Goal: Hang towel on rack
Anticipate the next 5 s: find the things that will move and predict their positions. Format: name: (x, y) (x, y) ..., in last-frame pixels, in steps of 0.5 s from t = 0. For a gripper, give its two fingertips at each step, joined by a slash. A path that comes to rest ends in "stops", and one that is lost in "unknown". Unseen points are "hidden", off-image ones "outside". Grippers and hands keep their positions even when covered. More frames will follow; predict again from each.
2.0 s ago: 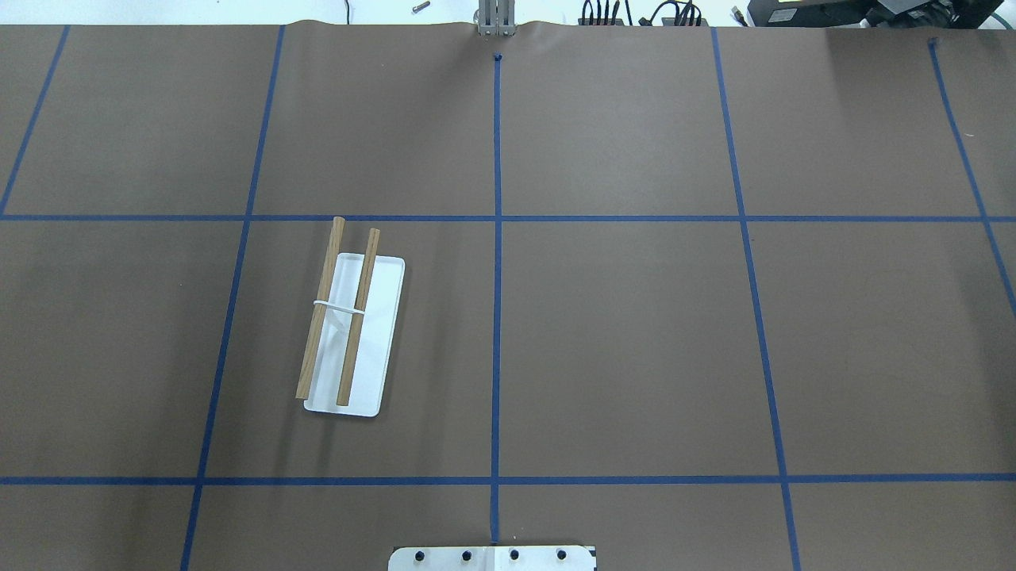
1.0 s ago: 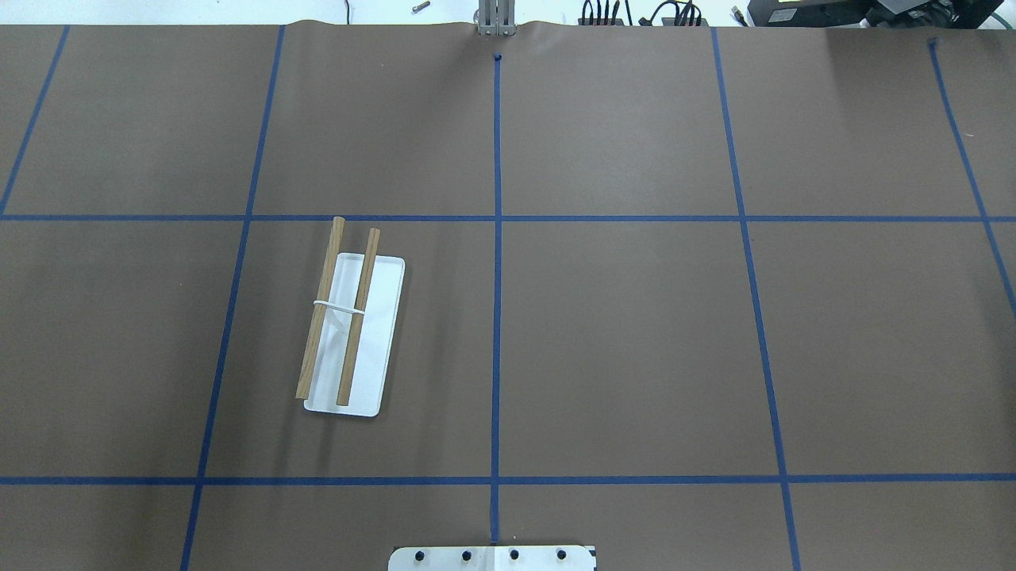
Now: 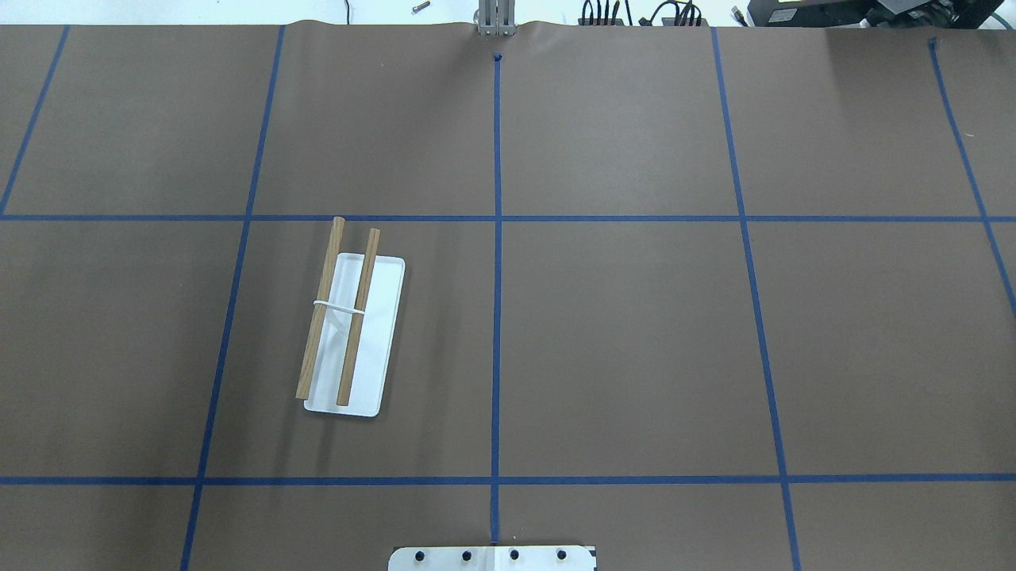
grey and blue towel: hidden hidden hidden (869, 236) (705, 216) (547, 175) (444, 126) (420, 99) (411, 91) stops
robot's left gripper: outside outside outside outside (78, 167)/(133, 144) (196, 169)/(249, 124) (314, 202)/(346, 135) (370, 188)/(374, 113) (382, 183)/(377, 109) (389, 186)/(381, 113) (390, 186)/(383, 113)
robot's right gripper: outside outside outside (916, 171)/(917, 172) (698, 144)/(699, 145) (545, 97)/(546, 98) (448, 47)/(448, 48) (425, 13)/(425, 15) (416, 1)/(415, 2) outside outside

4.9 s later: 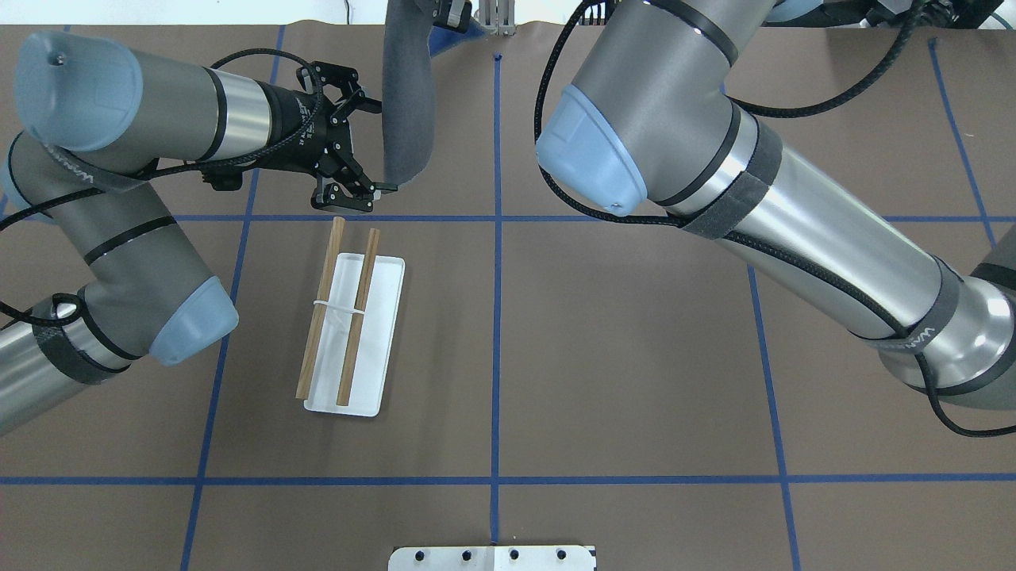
grey and blue towel: (410, 87) (408, 86) (408, 86) (418, 84) (362, 129) (365, 173) (394, 239) (424, 304) (386, 327) (362, 303) (350, 294)
robot's left gripper: (390, 186)/(383, 113) (392, 184)/(385, 116) (397, 164)/(393, 132) (395, 143)/(394, 141) (381, 105)/(381, 104) (392, 97)/(392, 95) (436, 200)/(436, 199) (420, 277)/(420, 276) (361, 296)/(362, 295) (317, 260)/(318, 259) (282, 246)/(283, 245)
robot's right gripper: outside outside outside (440, 4)/(440, 10) (553, 68)/(566, 141) (579, 124)/(600, 202) (628, 152)/(667, 214) (676, 162)/(721, 213) (685, 161)/(730, 211) (687, 160)/(732, 211) (694, 159)/(739, 207)

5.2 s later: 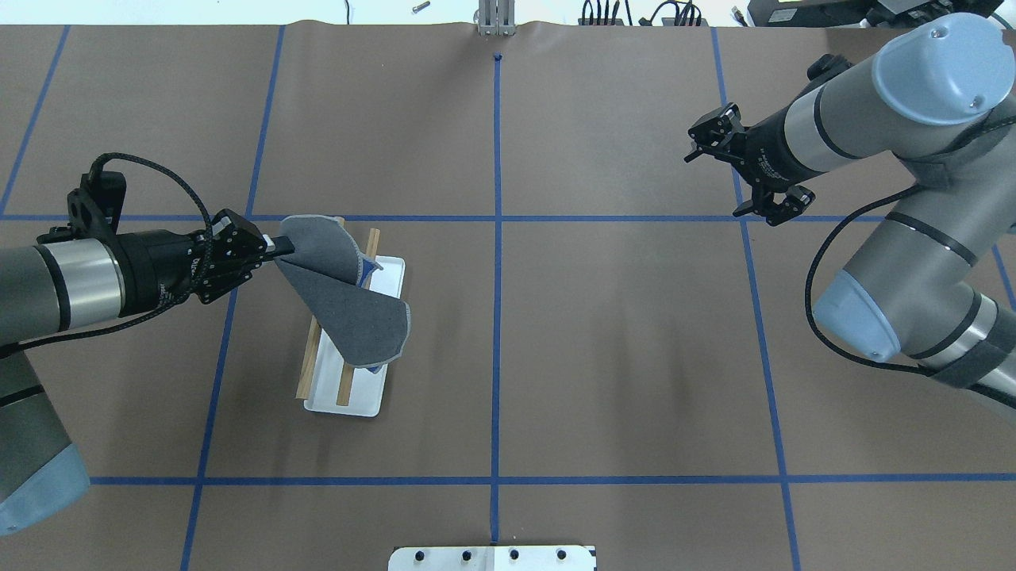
robot's left gripper: (272, 247)/(272, 246) (262, 251)/(263, 249) (232, 277)/(253, 244) (175, 257)/(202, 214) (70, 218)/(117, 199) outside/(15, 212) outside outside outside outside outside
robot's right gripper: (698, 157)/(742, 205) (702, 154)/(747, 200) (705, 148)/(750, 195) (720, 144)/(768, 188) (799, 147)/(855, 179) (916, 144)/(979, 161) outside outside outside outside outside

